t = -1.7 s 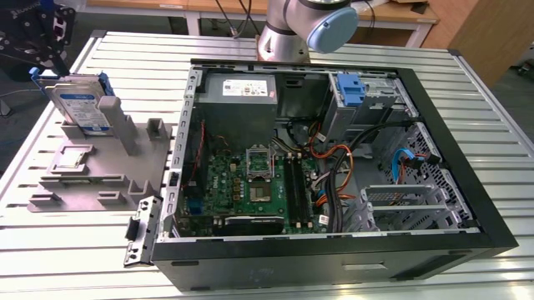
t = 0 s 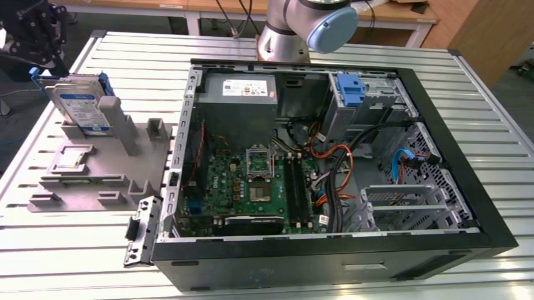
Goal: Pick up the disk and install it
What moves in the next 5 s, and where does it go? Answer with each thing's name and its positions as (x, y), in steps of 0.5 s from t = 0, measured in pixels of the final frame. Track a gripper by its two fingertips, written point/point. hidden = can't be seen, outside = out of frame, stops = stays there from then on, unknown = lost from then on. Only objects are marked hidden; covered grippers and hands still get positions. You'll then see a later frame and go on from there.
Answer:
gripper: (66, 81)/(66, 81) (67, 81)/(67, 82) (71, 81)/(71, 82) (73, 80)/(73, 81) (73, 80)/(73, 80) (72, 80)/(71, 80) (72, 80)/(71, 81) (72, 81)/(71, 81) (72, 81)/(71, 81) (74, 78)/(69, 84) (76, 74)/(66, 87)

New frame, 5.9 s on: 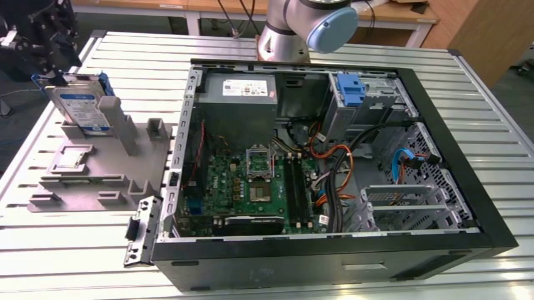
gripper: (79, 72)/(65, 91) (80, 74)/(68, 93) (81, 75)/(71, 94) (82, 76)/(71, 95) (81, 80)/(71, 99) (83, 82)/(73, 101) stops

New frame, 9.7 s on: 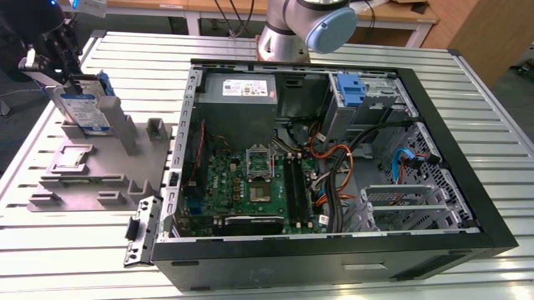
hard disk in blue caddy: (83, 106) (83, 106) (83, 105) (83, 103) (82, 102) (82, 100) (81, 99) (80, 98) (79, 95) (77, 90) (73, 82)
gripper: (84, 89)/(79, 99) (84, 89)/(79, 99) (84, 89)/(79, 99) (83, 87)/(78, 97) (81, 85)/(77, 95) (81, 85)/(76, 95) (81, 85)/(76, 94) (81, 84)/(76, 94) (78, 78)/(73, 88) (74, 72)/(69, 82) (70, 64)/(64, 74)

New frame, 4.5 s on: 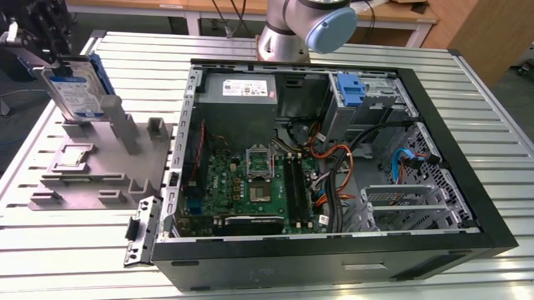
hard disk in blue caddy: (77, 90) (73, 82) (69, 74) (65, 65) (61, 56) (58, 50) (55, 46) (53, 41) (49, 34) (46, 27) (43, 22)
gripper: (74, 72)/(69, 82) (70, 64)/(64, 74) (65, 54)/(59, 64) (59, 44)/(52, 54) (53, 34)/(47, 44) (52, 32)/(45, 42) (50, 28)/(43, 38) (45, 19)/(37, 29) (39, 9)/(31, 19) (35, 0)/(26, 10) outside/(21, 2)

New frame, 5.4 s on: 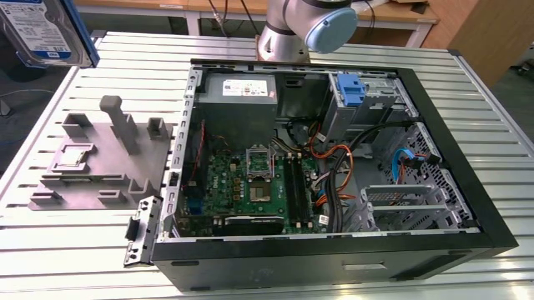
hard disk in blue caddy: (42, 19) (42, 19) (41, 18) (41, 17) (41, 17) (43, 17) (45, 17) (48, 17) (55, 17) (62, 17) (70, 17)

